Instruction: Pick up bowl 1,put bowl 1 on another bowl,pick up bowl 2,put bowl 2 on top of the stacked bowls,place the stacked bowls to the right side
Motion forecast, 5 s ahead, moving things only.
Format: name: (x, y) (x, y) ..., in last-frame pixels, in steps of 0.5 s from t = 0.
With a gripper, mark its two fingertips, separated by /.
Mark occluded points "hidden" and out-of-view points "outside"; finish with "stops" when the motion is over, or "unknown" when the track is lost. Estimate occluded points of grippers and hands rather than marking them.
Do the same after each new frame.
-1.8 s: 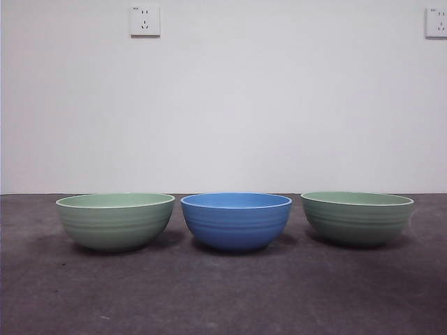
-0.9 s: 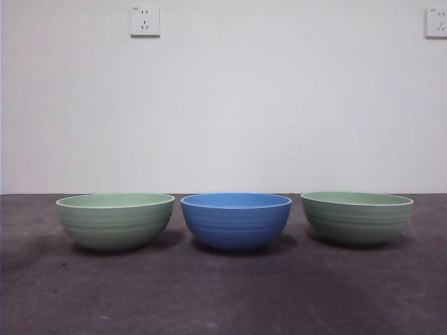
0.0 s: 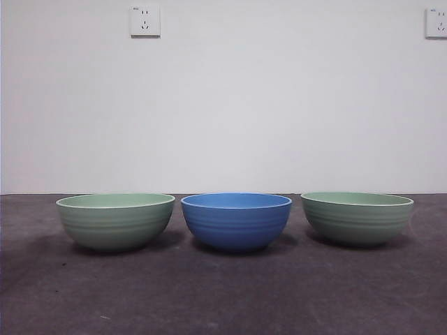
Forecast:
green ribbed bowl: (357, 218) (357, 218) (357, 218) (357, 218) (357, 218) (357, 218) (353, 210) (304, 154) (242, 126) (238, 193) (235, 206)
right gripper: outside outside outside (395, 96)/(446, 122) (381, 152)/(443, 176) (377, 196)/(433, 214) (387, 207)/(409, 214) (344, 157)/(350, 160) (281, 126)/(286, 129) (279, 184)/(284, 187) (270, 148)/(299, 154)

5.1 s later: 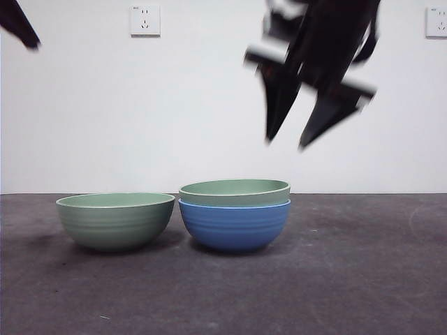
green ribbed bowl: (115, 222) (115, 222) (115, 222) (110, 192) (179, 96) (209, 154) (232, 190) (233, 193) (233, 193) (233, 193) (230, 192)
left gripper: (0, 63)/(36, 48) (32, 184)/(90, 173) (53, 219)/(88, 212) (64, 189)/(72, 188) (135, 90)/(142, 87) (165, 150)/(172, 148) (185, 183)/(195, 181) (159, 140)/(203, 132) (122, 3)/(168, 0) outside outside
right gripper: (268, 142)/(301, 149) outside outside outside outside outside outside outside (280, 98)/(346, 122) (261, 162)/(316, 183) (253, 202)/(290, 217)

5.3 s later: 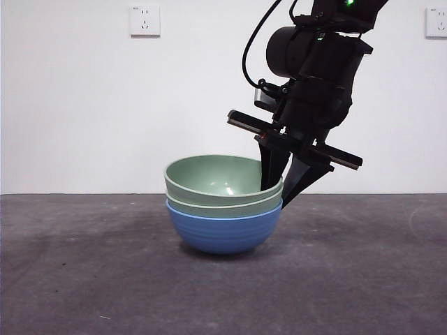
green ribbed bowl: (224, 205) (286, 185) (346, 188) (359, 199) (363, 201) stops
green ribbed bowl: (223, 191) (286, 171) (344, 175) (358, 187) (362, 191) stops
blue ribbed bowl: (224, 221) (287, 200) (347, 203) (360, 214) (363, 216) stops
right gripper: (261, 202)/(279, 210) (320, 179)/(339, 186) (380, 181)/(399, 185) (394, 194)/(418, 201) (397, 199)/(430, 212) (423, 94)/(446, 105) outside outside outside outside outside

